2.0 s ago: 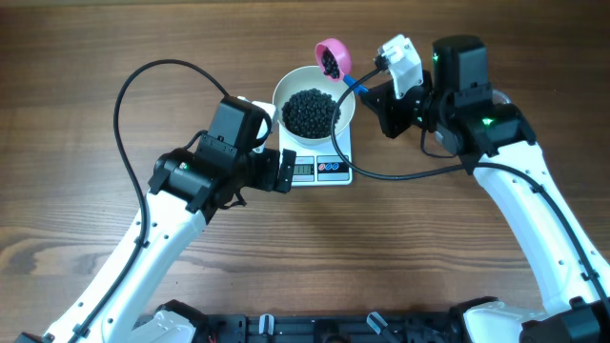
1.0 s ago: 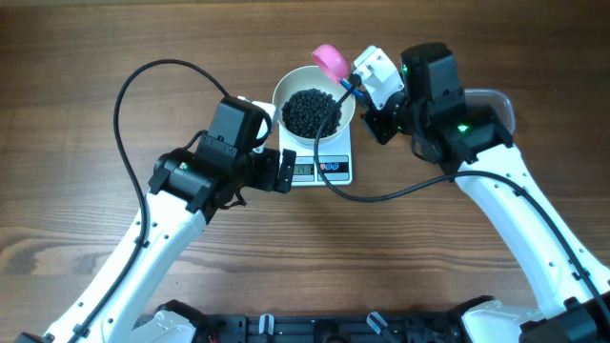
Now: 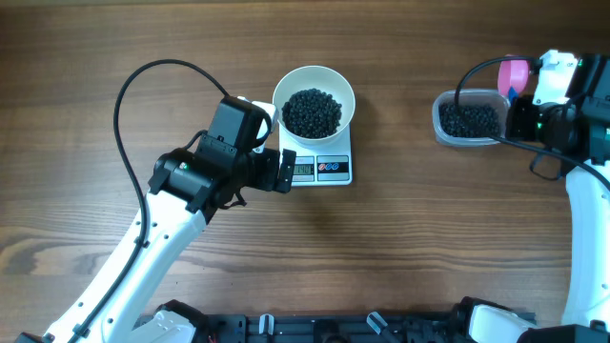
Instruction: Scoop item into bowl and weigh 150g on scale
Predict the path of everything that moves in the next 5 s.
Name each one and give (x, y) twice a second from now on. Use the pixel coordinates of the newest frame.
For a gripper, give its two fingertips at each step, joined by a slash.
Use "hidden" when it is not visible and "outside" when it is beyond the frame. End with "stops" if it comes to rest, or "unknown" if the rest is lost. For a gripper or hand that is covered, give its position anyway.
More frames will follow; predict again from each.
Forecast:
pink scoop with blue handle: (515, 83) (504, 82) (493, 81) (488, 103) (479, 120) (468, 123) (462, 125) (466, 125) (479, 119) (477, 115) (453, 99)
robot's right gripper: (516, 109)/(519, 110) (534, 63)/(537, 62) (510, 85)/(512, 85) (497, 127)/(500, 127) (495, 141)/(497, 141) (470, 144)/(472, 144) (470, 145)/(472, 145) (476, 148)/(477, 148) (491, 144)/(492, 144) (488, 139)/(489, 140) (483, 121)/(483, 122)

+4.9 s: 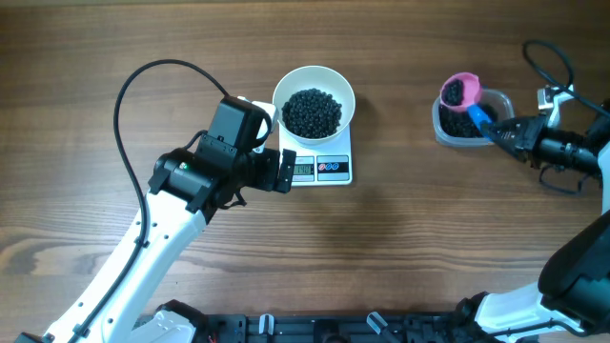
pink scoop with blue handle: (469, 101) (388, 93) (336, 84) (335, 76) (330, 83) (329, 84) (332, 78) (404, 54) (475, 77) (495, 113) (491, 130)
robot's right gripper: (483, 128)/(483, 129) (421, 106)/(421, 107) (349, 110)/(350, 110) (357, 101)/(359, 100) (353, 107)/(354, 106) (352, 108)/(353, 107) (352, 107)/(353, 106) (400, 73)/(402, 73) (514, 120)/(515, 122) (499, 132)/(500, 133) (497, 132)/(524, 155)

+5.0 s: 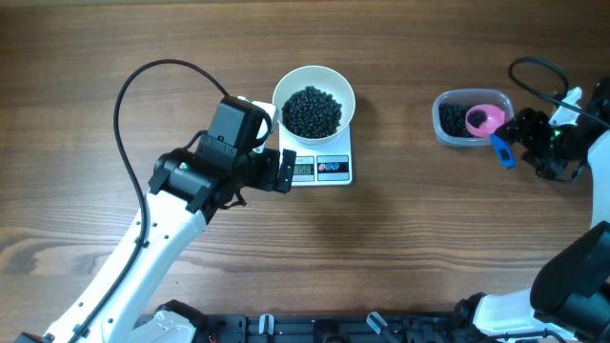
robot's right gripper: (497, 132)/(524, 155) (531, 135)/(576, 167) (505, 138)/(554, 166) (469, 141)/(521, 154) (469, 141)/(521, 154) (470, 135)/(523, 148) (449, 130)/(505, 125) (441, 165)/(497, 158) (442, 172)/(499, 165) (432, 178)/(484, 171) (434, 178)/(486, 171)

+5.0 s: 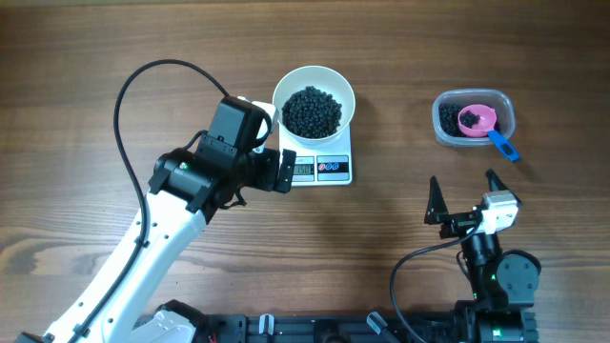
robot's left gripper: (241, 151)/(290, 162) (241, 151)/(290, 162) (241, 151)/(290, 162) (241, 151)/(290, 162) (241, 151)/(290, 162) (238, 142)/(288, 153) (153, 167)/(210, 162) (144, 199)/(199, 193) (150, 187)/(203, 184) (153, 178)/(205, 176) (156, 181)/(209, 183)

